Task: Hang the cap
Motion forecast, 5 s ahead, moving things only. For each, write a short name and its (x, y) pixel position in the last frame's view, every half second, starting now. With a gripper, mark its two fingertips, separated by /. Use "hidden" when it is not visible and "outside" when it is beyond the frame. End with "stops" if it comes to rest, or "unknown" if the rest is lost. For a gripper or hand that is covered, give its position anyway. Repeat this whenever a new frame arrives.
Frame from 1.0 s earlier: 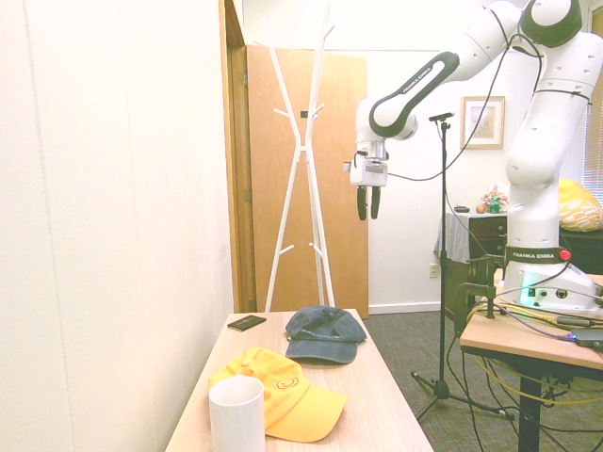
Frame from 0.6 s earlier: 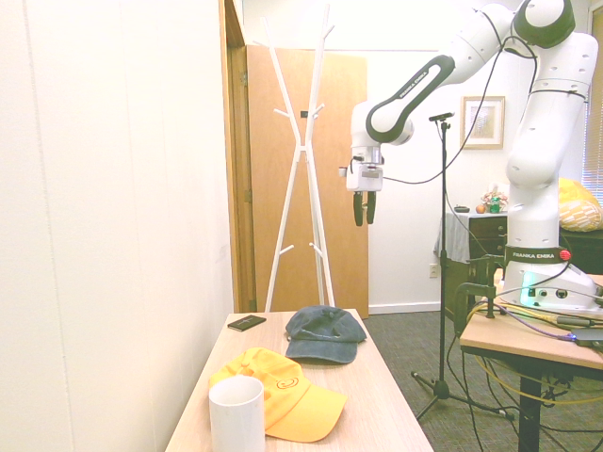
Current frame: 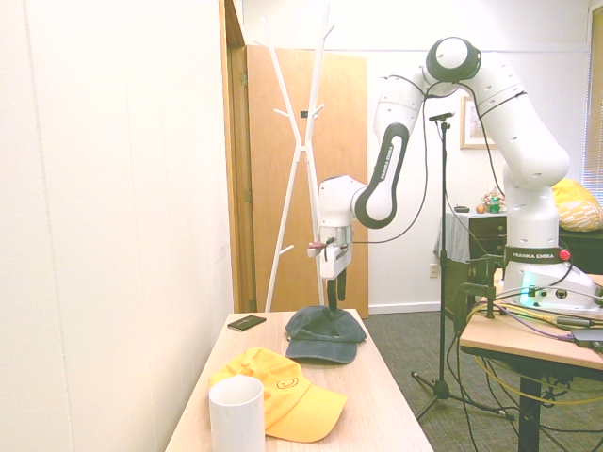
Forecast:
dark blue baseball cap: (325, 334) (325, 334) (325, 334) (324, 334) (321, 325) (303, 279) (310, 186) (307, 109) (312, 122) (318, 134) (318, 144)
robot gripper: (334, 312)/(342, 300) (330, 322)/(337, 310) (332, 320)/(336, 313) (333, 318)/(336, 314) (330, 305)/(332, 302) (311, 246)/(313, 242) (312, 166)/(314, 161) (307, 97)/(309, 92) (313, 108)/(315, 103) (320, 121)/(322, 112) (319, 126)/(323, 107)

